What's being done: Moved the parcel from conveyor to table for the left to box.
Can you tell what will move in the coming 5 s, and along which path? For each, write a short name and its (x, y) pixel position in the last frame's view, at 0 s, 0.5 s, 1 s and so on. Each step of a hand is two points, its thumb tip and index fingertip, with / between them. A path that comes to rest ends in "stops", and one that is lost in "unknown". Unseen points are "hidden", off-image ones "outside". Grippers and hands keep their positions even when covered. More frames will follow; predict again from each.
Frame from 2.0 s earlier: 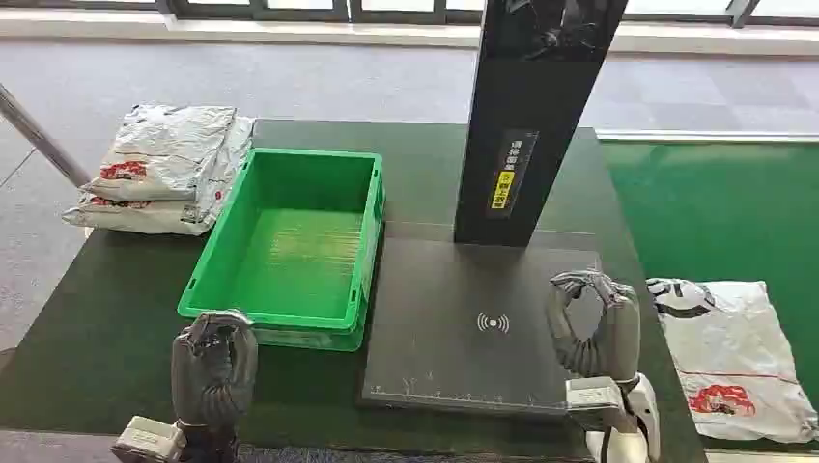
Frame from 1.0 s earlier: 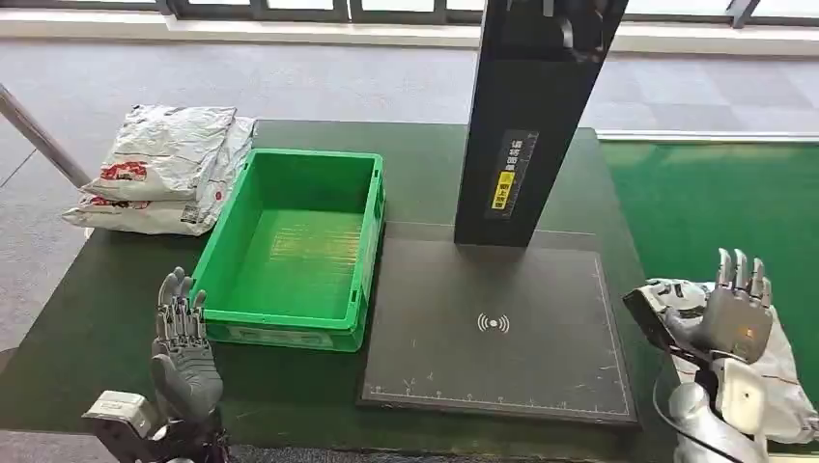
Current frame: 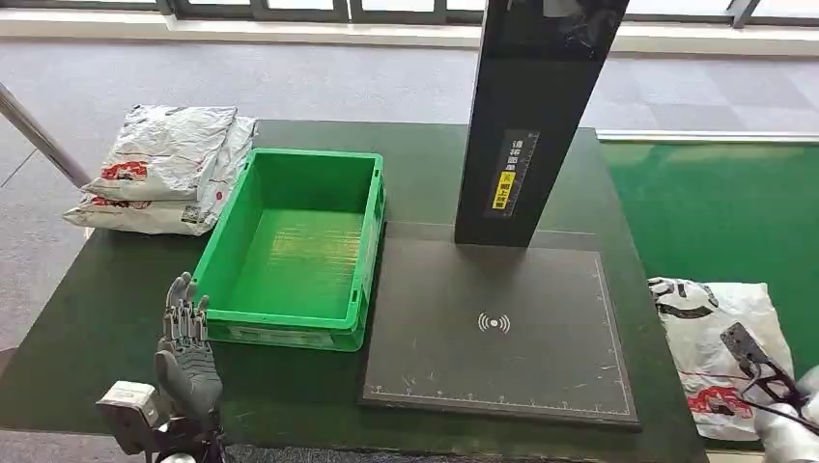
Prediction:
white printed plastic parcel: (729, 359) (705, 341) (681, 323) (656, 279) (632, 228) (543, 250) (493, 296) (474, 310) (452, 317) (456, 318) (459, 319)
left robot hand: (161, 353)/(187, 274) (167, 352)/(190, 276) (173, 351)/(193, 278) (162, 359)/(180, 284) (146, 369)/(163, 291) (152, 368)/(169, 289) (161, 363)/(179, 286) (169, 358)/(188, 281) (202, 348)/(217, 267) (306, 337)/(315, 247) (409, 325)/(413, 227)
right robot hand: (773, 365)/(816, 345) (724, 354)/(759, 337) (675, 344)/(701, 329) (647, 318)/(676, 299) (624, 290)/(660, 263) (535, 300)/(562, 273) (491, 329)/(512, 303) (483, 345)/(505, 307) (472, 349)/(512, 269) (505, 313)/(591, 234) (538, 278)/(669, 199)

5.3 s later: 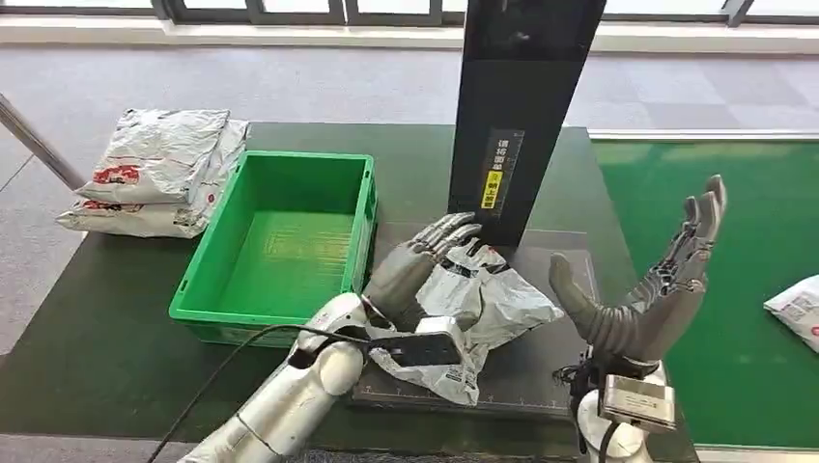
white printed plastic parcel: (461, 320) (455, 321) (445, 321) (434, 306) (424, 283) (359, 202) (282, 188) (308, 232) (319, 243) stops
white printed plastic parcel: (802, 312) (798, 315) (795, 317) (792, 320) (788, 322) (784, 324) (779, 327) (774, 329) (769, 331) (763, 333) (758, 334)
left robot hand: (471, 318)/(472, 215) (462, 333)/(491, 278) (453, 326)/(469, 294) (439, 313)/(447, 280) (425, 302)/(422, 258) (363, 236)/(346, 188) (291, 211)/(273, 167) (278, 214)/(264, 160) (282, 210)/(269, 156) (266, 255)/(275, 192) (225, 338)/(277, 251)
right robot hand: (558, 257)/(717, 178) (517, 252)/(651, 152) (503, 247)/(622, 145) (507, 262)/(624, 162) (514, 284)/(633, 185) (517, 294)/(632, 194) (510, 304)/(619, 202) (507, 316)/(618, 213) (509, 321)/(622, 219) (557, 313)/(668, 234) (654, 309)/(751, 258)

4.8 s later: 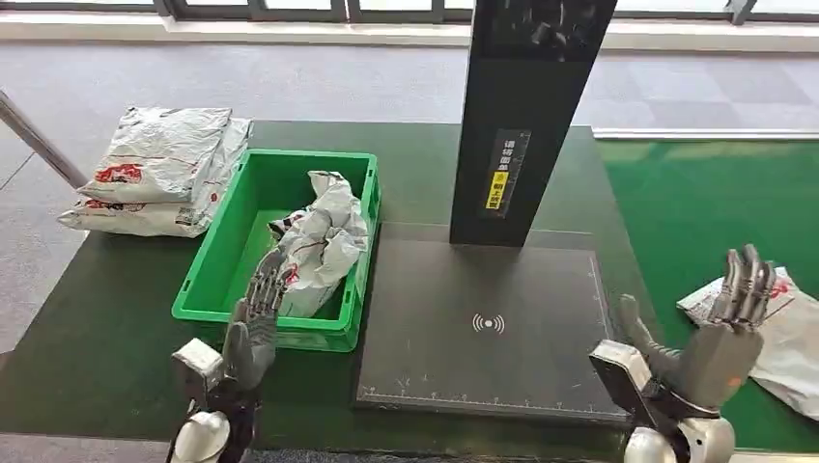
white printed plastic parcel: (760, 334) (754, 335) (747, 337) (740, 338) (735, 336) (729, 333) (681, 280) (633, 227) (506, 236) (486, 257) (469, 323)
left robot hand: (238, 326)/(280, 249) (204, 355)/(271, 253) (206, 374)/(259, 257) (261, 378)/(254, 263) (297, 378)/(266, 267) (303, 373)/(273, 267) (304, 375)/(268, 269) (304, 376)/(263, 271) (301, 375)/(260, 270) (303, 374)/(264, 269) (308, 371)/(278, 266)
right robot hand: (627, 298)/(732, 251) (694, 324)/(780, 270) (749, 348)/(812, 299) (772, 362)/(817, 330) (761, 365)/(802, 338) (735, 361)/(770, 347) (693, 333)/(731, 317) (651, 305)/(692, 287) (561, 309)/(593, 281) (543, 324)/(569, 295) (527, 357)/(545, 323)

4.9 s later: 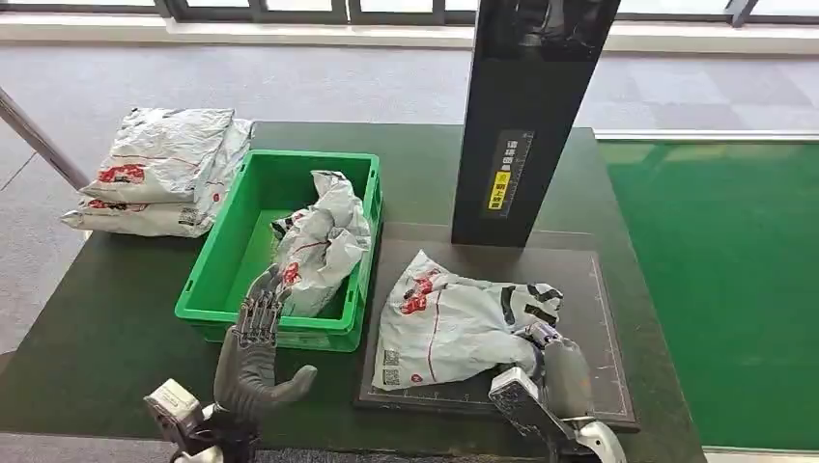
white printed plastic parcel: (466, 321) (484, 331) (484, 331) (484, 331) (484, 331) (479, 330) (473, 320) (466, 282) (445, 227) (385, 163) (286, 173)
left robot hand: (311, 371)/(275, 266) (298, 370)/(289, 266) (248, 335)/(228, 256) (407, 340)/(383, 221) (454, 354)/(491, 269) (450, 354)/(484, 298) (442, 343)/(453, 306) (439, 312)/(438, 273) (412, 266)/(395, 229) (360, 213)/(334, 175) (283, 207)/(256, 177)
right robot hand: (517, 356)/(527, 327) (567, 365)/(614, 303) (600, 343)/(712, 302) (614, 294)/(793, 226) (562, 270)/(713, 184) (543, 263)/(674, 175) (544, 263)/(673, 182) (553, 274)/(684, 194) (560, 281)/(694, 204) (560, 288)/(693, 208) (578, 308)/(713, 228)

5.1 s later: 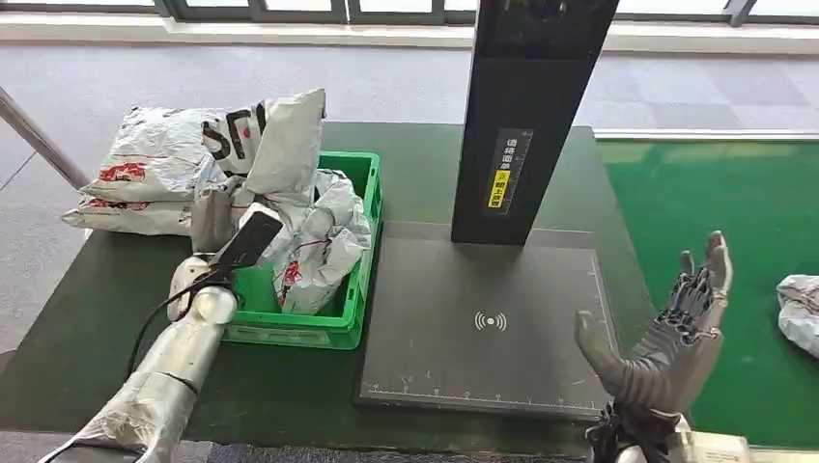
white printed plastic parcel: (265, 179) (271, 230) (272, 239) stops
crumpled white plastic parcel: (805, 315) (801, 317) (797, 320) (792, 322) (787, 324) (782, 325) (778, 327) (774, 329) (769, 330) (764, 332) (758, 334)
left robot hand: (266, 208)/(239, 180) (271, 262)/(246, 234) (272, 273)/(244, 218) (240, 292)/(236, 212) (186, 316)/(224, 214) (141, 338)/(215, 218) (138, 354)/(216, 233) (189, 356)/(214, 242) (243, 355)/(212, 249) (249, 356)/(212, 254) (252, 352)/(212, 254)
right robot hand: (582, 312)/(718, 233) (589, 324)/(723, 240) (594, 329)/(734, 249) (612, 325)/(749, 259) (639, 313)/(767, 271) (667, 305)/(786, 279) (701, 309)/(808, 271) (740, 319)/(815, 283) (772, 329)/(817, 299) (768, 333)/(812, 309) (755, 343)/(798, 321)

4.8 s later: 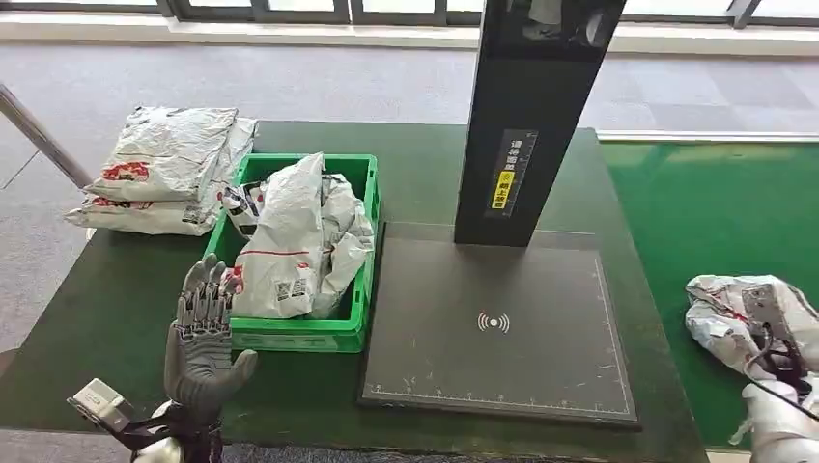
crumpled white plastic parcel: (761, 333) (754, 336) (754, 335) (761, 302) (765, 278) (682, 250) (603, 242) (523, 267) (499, 283) stops
left robot hand: (251, 354)/(211, 256) (253, 348)/(214, 251) (258, 346)/(221, 252) (260, 346)/(223, 252) (260, 345)/(222, 253) (256, 351)/(213, 257) (256, 356)/(214, 260) (265, 356)/(226, 261) (274, 356)/(239, 263) (262, 352)/(265, 256) (398, 294)/(390, 211)
right robot hand: (763, 336)/(805, 315) (743, 352)/(787, 330) (742, 354)/(784, 330) (748, 333)/(786, 315) (753, 319)/(787, 304) (674, 308)/(705, 284) (598, 315)/(631, 283) (542, 329)/(567, 298) (522, 348)/(553, 285) (471, 373)/(517, 285) (512, 398)/(550, 235)

